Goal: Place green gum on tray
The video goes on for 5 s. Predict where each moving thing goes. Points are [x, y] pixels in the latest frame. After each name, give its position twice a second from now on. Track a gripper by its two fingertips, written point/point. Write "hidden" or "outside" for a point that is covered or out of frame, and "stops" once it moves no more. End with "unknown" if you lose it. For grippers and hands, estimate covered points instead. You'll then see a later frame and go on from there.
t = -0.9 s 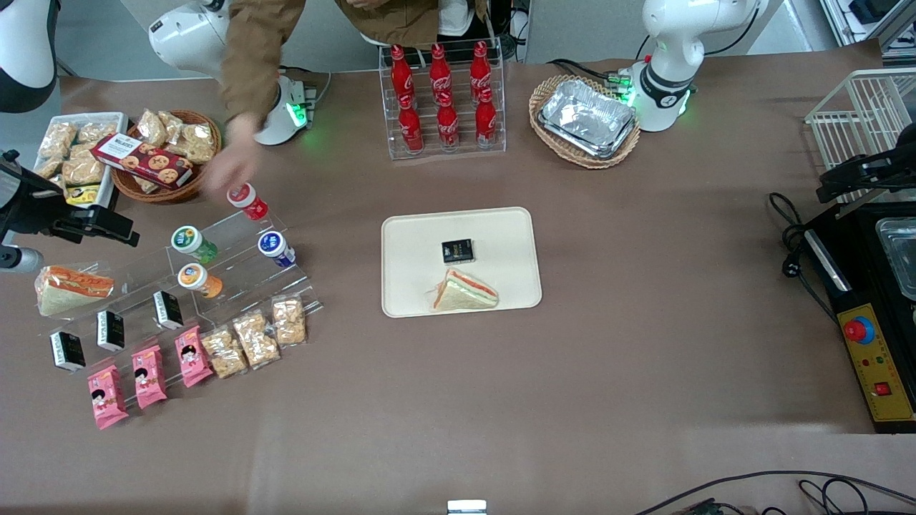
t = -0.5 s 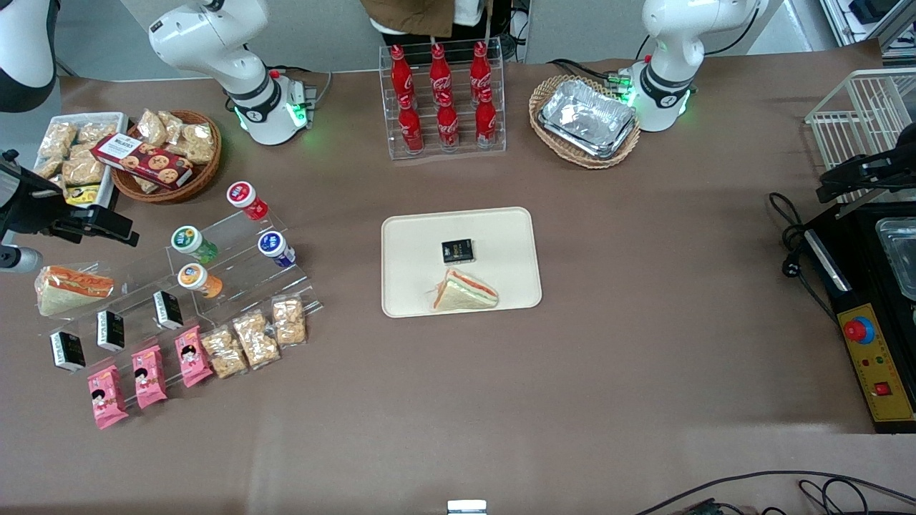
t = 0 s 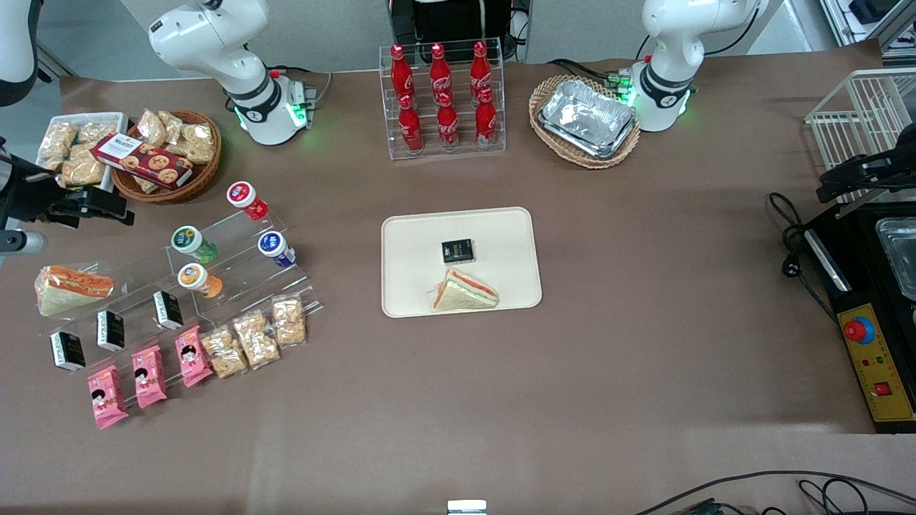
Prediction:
green gum bottle: [195, 245] [195, 245] [195, 245] [195, 245] [195, 245] [195, 245] [171, 238] [215, 227] [265, 215] [298, 207] hidden
gripper: [81, 223]/[131, 220] [108, 223]/[153, 218] [151, 236]/[191, 232] [167, 237]/[206, 235] [169, 245]/[208, 244] [180, 247]/[203, 247] [155, 240]/[180, 240] [102, 211]/[132, 210] [192, 195]/[220, 194] [324, 217]/[350, 216] [385, 237]/[409, 237]

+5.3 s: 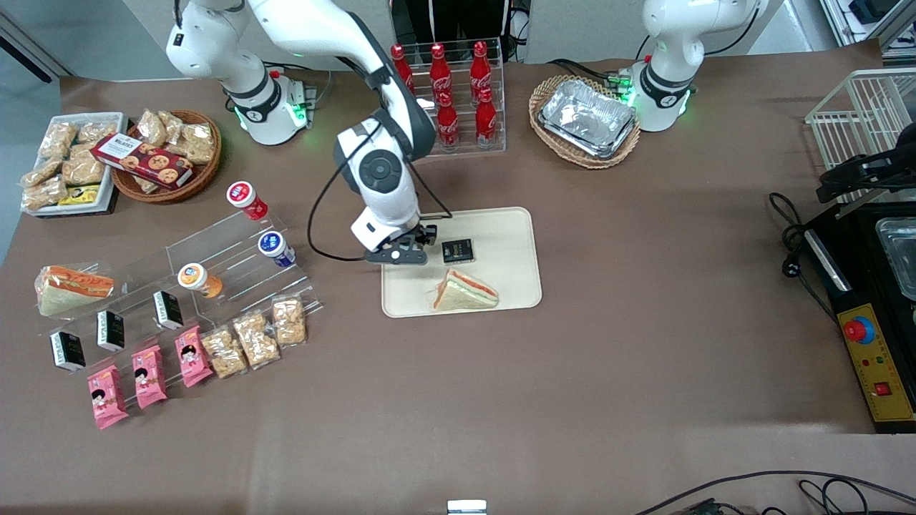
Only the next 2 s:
gripper: [400, 246]/[423, 246] [402, 248]/[424, 248] [397, 248]/[429, 248] [373, 251]/[412, 252] [274, 250]/[317, 255]

